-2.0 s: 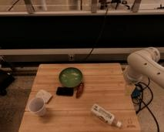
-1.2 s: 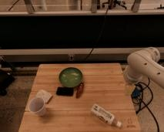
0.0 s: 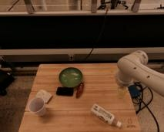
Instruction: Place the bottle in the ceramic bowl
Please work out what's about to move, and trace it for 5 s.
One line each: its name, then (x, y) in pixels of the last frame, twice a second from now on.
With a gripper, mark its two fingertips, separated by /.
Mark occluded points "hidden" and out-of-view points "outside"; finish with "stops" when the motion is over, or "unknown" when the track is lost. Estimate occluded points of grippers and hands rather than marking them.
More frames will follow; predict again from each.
clear plastic bottle with white label: (105, 116) (105, 116) (105, 116) (105, 116) (105, 115) (105, 114) (105, 112) (104, 112) (103, 111) (102, 110) (100, 108)
robot's right gripper: (119, 99)/(114, 80) (115, 104)/(108, 85) (110, 111)/(102, 93) (108, 117)/(99, 99) (110, 121)/(99, 104) (110, 122)/(100, 105) (107, 118)/(101, 107) (104, 112)/(103, 111) (103, 112)/(102, 110) (101, 110)/(101, 109) (100, 109)/(99, 108)

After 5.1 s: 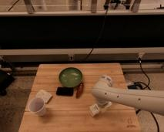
clear plastic bottle with white label: (100, 107) (98, 104) (97, 100) (96, 95) (94, 90) (91, 86) (86, 81) (82, 78) (80, 75) (79, 73) (77, 73)
robot's right gripper: (100, 108)/(99, 107) (99, 105)/(98, 104) (97, 101)/(97, 100) (96, 96)/(95, 95) (94, 91)/(93, 89) (92, 87)/(91, 86) (87, 82)/(86, 81) (83, 79)/(82, 78) (82, 76)/(81, 75) (80, 74)/(80, 73) (79, 73)/(78, 72)

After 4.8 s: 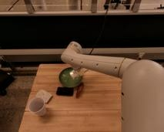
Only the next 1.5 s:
robot's right gripper: (79, 73)/(79, 72) (78, 73)/(77, 72) (80, 77)/(75, 70) (81, 79)/(73, 67)

